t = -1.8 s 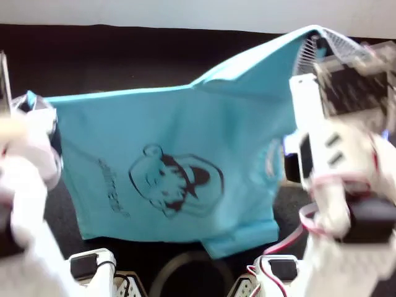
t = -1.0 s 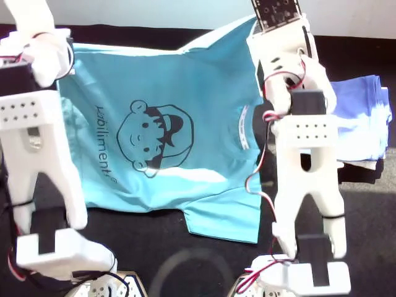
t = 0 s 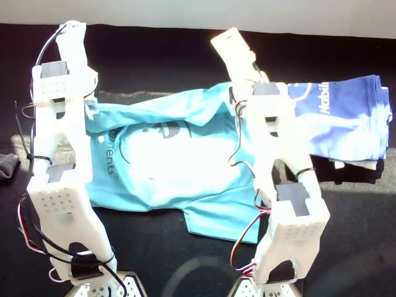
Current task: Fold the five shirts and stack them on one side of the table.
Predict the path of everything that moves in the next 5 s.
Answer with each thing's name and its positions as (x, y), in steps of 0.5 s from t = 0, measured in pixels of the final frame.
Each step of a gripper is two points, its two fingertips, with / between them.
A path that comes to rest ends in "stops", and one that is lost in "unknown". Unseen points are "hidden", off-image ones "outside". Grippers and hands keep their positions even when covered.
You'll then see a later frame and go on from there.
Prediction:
turquoise T-shirt: (175, 158) (176, 159) (176, 159) (176, 160) (176, 160) (176, 160) (176, 160) (176, 160) (177, 158) (176, 166) (175, 170)
left gripper: (86, 118)/(92, 118) (91, 127)/(97, 128) (95, 137)/(102, 138) (84, 148)/(109, 153) (68, 156)/(103, 165) (66, 154)/(101, 162) (78, 153)/(98, 158) (91, 153)/(95, 155) (86, 144)/(90, 146) (81, 176)/(85, 179) (83, 194)/(87, 197)
right gripper: (233, 98)/(239, 97) (233, 98)/(239, 97) (233, 98)/(239, 97) (235, 97)/(240, 96) (235, 97)/(241, 95) (235, 97)/(241, 95) (235, 97)/(241, 95) (235, 97)/(241, 95) (244, 87)/(249, 86) (251, 121)/(256, 120) (256, 170)/(261, 168)

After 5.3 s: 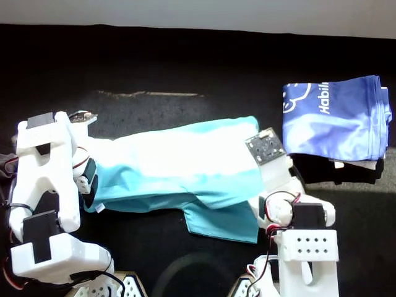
left gripper: (84, 205)/(88, 207) (79, 206)/(95, 210) (62, 191)/(91, 198) (55, 165)/(80, 171) (75, 158)/(96, 163) (80, 144)/(92, 147) (80, 133)/(87, 135) (62, 136)/(80, 140) (74, 182)/(89, 185) (68, 189)/(80, 192) (69, 185)/(76, 187)
right gripper: (259, 199)/(264, 197) (259, 220)/(268, 214) (260, 212)/(280, 203) (252, 175)/(276, 167) (236, 145)/(254, 139) (241, 134)/(252, 131) (244, 127)/(252, 125) (242, 129)/(261, 126) (243, 146)/(261, 143) (243, 148)/(261, 144) (239, 155)/(257, 150)

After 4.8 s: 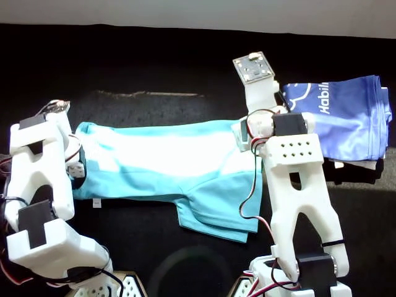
left gripper: (71, 187)/(75, 189) (68, 182)/(77, 183) (65, 176)/(78, 177) (62, 170)/(79, 171) (69, 175)/(81, 177) (75, 181)/(83, 183) (79, 184)/(84, 186) stops
right gripper: (243, 148)/(261, 144) (233, 166)/(251, 160) (224, 185)/(241, 176) (214, 204)/(230, 191) (206, 210)/(223, 198) (199, 217)/(215, 204) (195, 221)/(211, 208) (198, 221)/(211, 210) (200, 221)/(212, 211) (198, 217)/(211, 207) (192, 229)/(204, 217)

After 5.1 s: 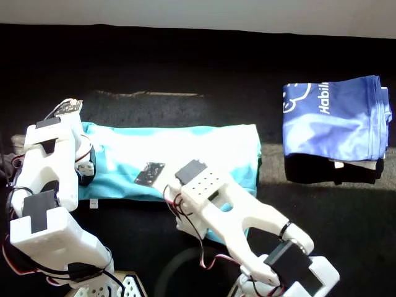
turquoise T-shirt: (171, 171) (171, 173) (171, 173) (171, 172) (171, 171) (172, 171) (172, 170) (172, 170) (172, 170) (172, 170) (169, 162)
right gripper: (190, 232)/(202, 220) (203, 230)/(210, 223) (223, 174)/(234, 169) (236, 138)/(250, 134) (241, 132)/(255, 129) (245, 125)/(261, 123) (223, 175)/(238, 167) (201, 233)/(214, 220) (198, 242)/(208, 230) (201, 230)/(207, 225) (212, 184)/(216, 181)

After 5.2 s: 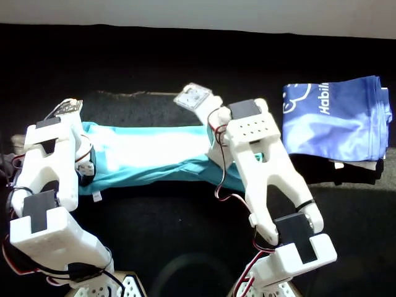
left gripper: (79, 184)/(84, 186) (79, 184)/(84, 186) (79, 184)/(84, 186) (79, 184)/(84, 186) (79, 184)/(84, 186) (79, 184)/(84, 186) (78, 182)/(83, 184) (53, 183)/(58, 185) (34, 189)/(39, 191) (43, 181)/(59, 179) (56, 169)/(76, 167)
right gripper: (217, 161)/(222, 158) (215, 147)/(225, 143) (213, 142)/(226, 137) (216, 166)/(224, 162) (228, 168)/(234, 165) (236, 150)/(241, 147) (208, 139)/(214, 137) (166, 153)/(171, 149) (153, 171)/(159, 167) (159, 155)/(164, 151) (195, 151)/(201, 148)

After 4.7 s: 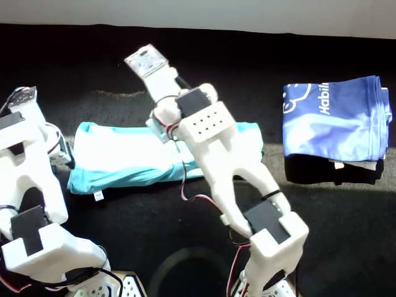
turquoise T-shirt: (164, 154) (163, 154) (162, 153) (141, 154) (132, 154) (168, 155) (177, 153) stops
left gripper: (49, 173)/(73, 170) (61, 166)/(78, 165) (73, 159)/(82, 160) (51, 155)/(57, 156) (66, 148)/(72, 149) (158, 141)/(163, 144) (203, 144)/(208, 145) (194, 131)/(220, 143) (176, 127)/(196, 132) (187, 132)/(199, 136) (200, 132)/(214, 137)
right gripper: (161, 140)/(166, 137) (218, 158)/(224, 156) (275, 175)/(281, 175) (284, 209)/(290, 209) (273, 230)/(279, 229) stops

